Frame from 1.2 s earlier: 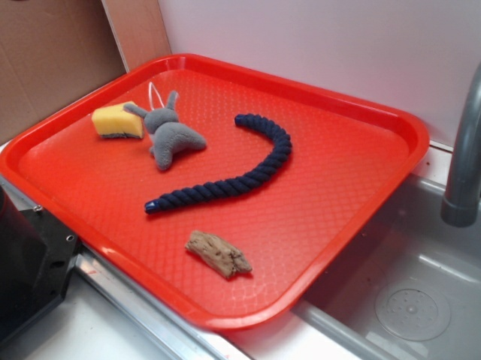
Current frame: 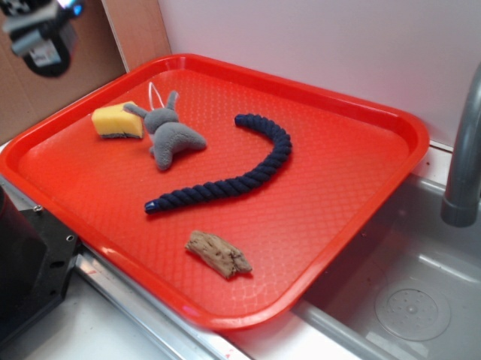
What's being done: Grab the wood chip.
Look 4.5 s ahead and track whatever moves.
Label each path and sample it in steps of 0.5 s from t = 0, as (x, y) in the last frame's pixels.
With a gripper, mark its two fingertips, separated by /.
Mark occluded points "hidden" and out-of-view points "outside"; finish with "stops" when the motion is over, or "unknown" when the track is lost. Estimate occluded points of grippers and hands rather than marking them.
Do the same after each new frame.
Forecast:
brown wood chip: (219, 254) (219, 254) (219, 254) (219, 254) (222, 252) (231, 250) (240, 247) (223, 211) (194, 144) (149, 30)
robot's right gripper: (79, 13)/(72, 50) (166, 65)/(126, 106) (209, 123)/(161, 162) (223, 176)/(174, 219) (235, 212)/(186, 258) (257, 229)/(211, 275) (252, 238)/(225, 266) (235, 226)/(211, 252) (195, 126)/(187, 150) (142, 22)/(157, 35)

